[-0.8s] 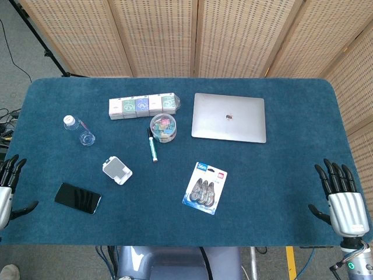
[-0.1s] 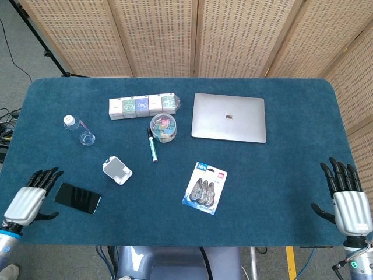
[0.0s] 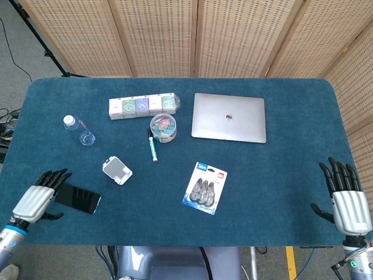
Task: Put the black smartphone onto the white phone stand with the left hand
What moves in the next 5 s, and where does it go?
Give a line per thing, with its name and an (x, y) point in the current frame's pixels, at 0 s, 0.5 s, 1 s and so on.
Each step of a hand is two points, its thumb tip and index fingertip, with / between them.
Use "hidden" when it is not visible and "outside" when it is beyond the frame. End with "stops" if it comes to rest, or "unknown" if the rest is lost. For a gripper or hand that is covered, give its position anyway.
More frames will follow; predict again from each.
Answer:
black smartphone: (78, 198) (78, 198) (78, 198) (77, 200) (77, 200) (72, 192) (71, 176) (99, 154) (107, 158) (109, 160) (111, 159)
left robot hand: (64, 214)/(72, 173) (75, 215)/(90, 184) (76, 215)/(91, 185) (77, 215)/(90, 188) (78, 214)/(89, 191) (74, 206)/(86, 185) (75, 192)/(88, 173) (113, 171)/(123, 159) (120, 171)/(131, 164) (121, 171)/(132, 166) (122, 169)/(134, 164)
right robot hand: (311, 204)/(320, 163) (312, 204)/(323, 162) (313, 204)/(324, 162) (313, 204)/(324, 162) (312, 205)/(323, 162) (312, 205)/(322, 163) (312, 205)/(322, 163) (315, 204)/(328, 161) (318, 203)/(333, 160) (321, 202)/(336, 159) (322, 201)/(338, 159)

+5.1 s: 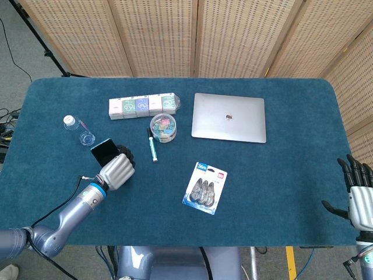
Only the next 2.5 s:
left robot hand: (122, 169)/(134, 164) (122, 169)/(134, 165) (122, 167)/(135, 165) (121, 157)/(140, 161) (123, 165)/(141, 158) (126, 173)/(140, 157)

